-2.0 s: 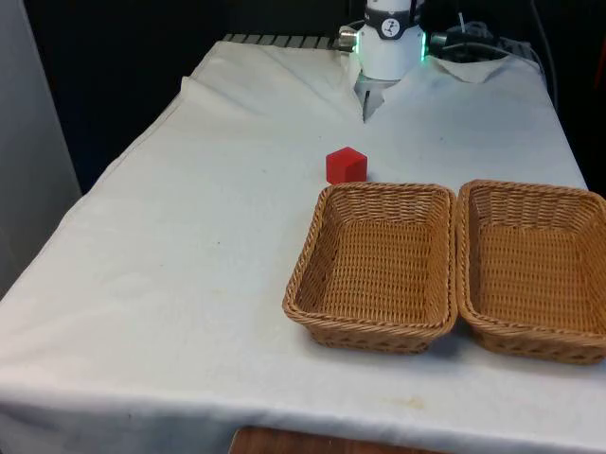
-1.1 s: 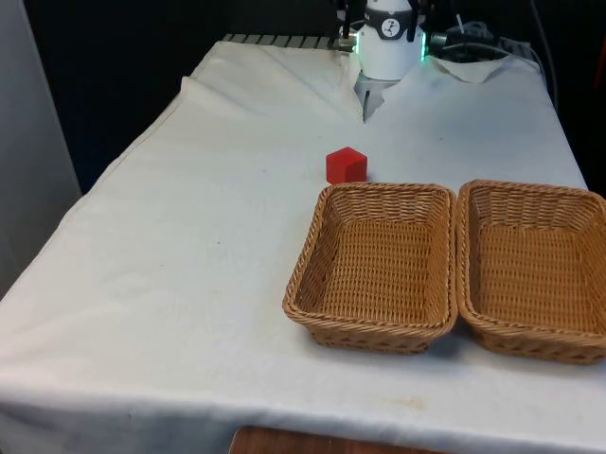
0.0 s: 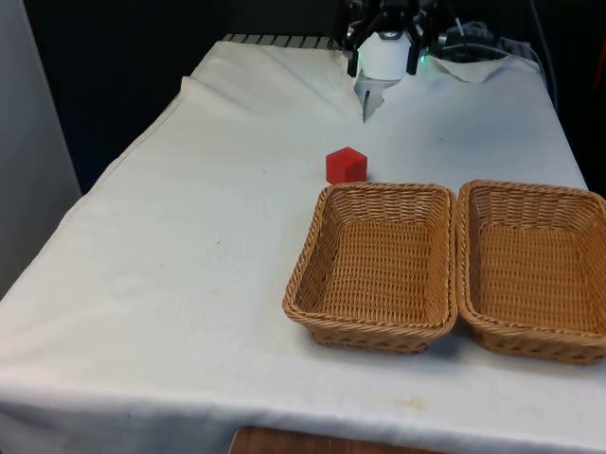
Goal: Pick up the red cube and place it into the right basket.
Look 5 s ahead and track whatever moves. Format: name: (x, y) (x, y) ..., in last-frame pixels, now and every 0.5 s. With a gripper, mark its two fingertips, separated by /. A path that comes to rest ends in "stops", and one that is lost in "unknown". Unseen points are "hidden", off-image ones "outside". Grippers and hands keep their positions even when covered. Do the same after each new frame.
black two-finger gripper: (351, 76)/(411, 74) (353, 96)/(409, 90) (356, 115)/(408, 105) (358, 135)/(406, 121) (337, 144)/(386, 131) (334, 159)/(381, 147) (332, 170)/(378, 157) (331, 172)/(377, 159) (331, 175)/(374, 162) (335, 180)/(369, 168) (340, 176)/(368, 162)

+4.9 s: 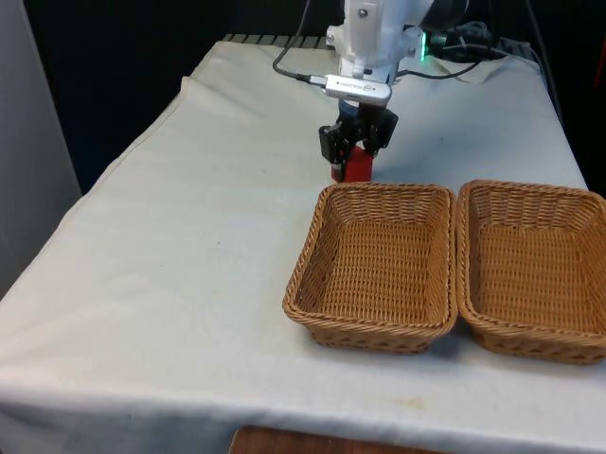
red cube: (352, 166) (361, 141) (368, 117) (372, 107) (373, 116) (373, 131) (376, 158) (383, 188) (397, 219) (407, 248) (408, 259)
black two-finger gripper: (338, 181)/(366, 167) (346, 156)/(376, 140) (353, 133)/(385, 114) (357, 123)/(389, 103) (356, 131)/(390, 111) (356, 147)/(391, 126) (358, 176)/(394, 154) (364, 206)/(402, 183) (378, 238)/(417, 214) (387, 266)/(428, 242) (385, 269)/(435, 252)

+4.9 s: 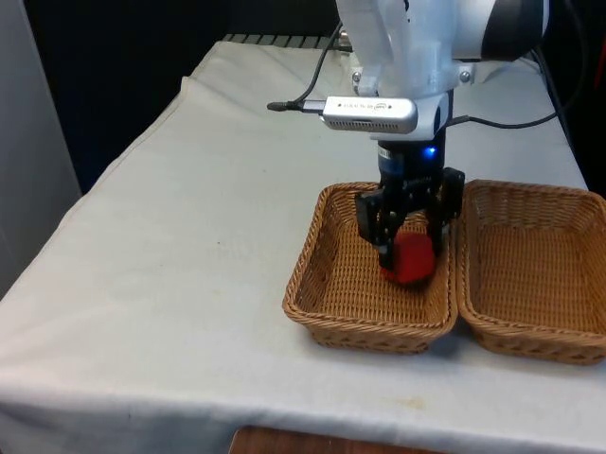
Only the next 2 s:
black two-finger gripper: (386, 270)/(434, 253) (379, 267)/(439, 247) (381, 242)/(445, 222) (384, 217)/(452, 196) (386, 197)/(456, 176)

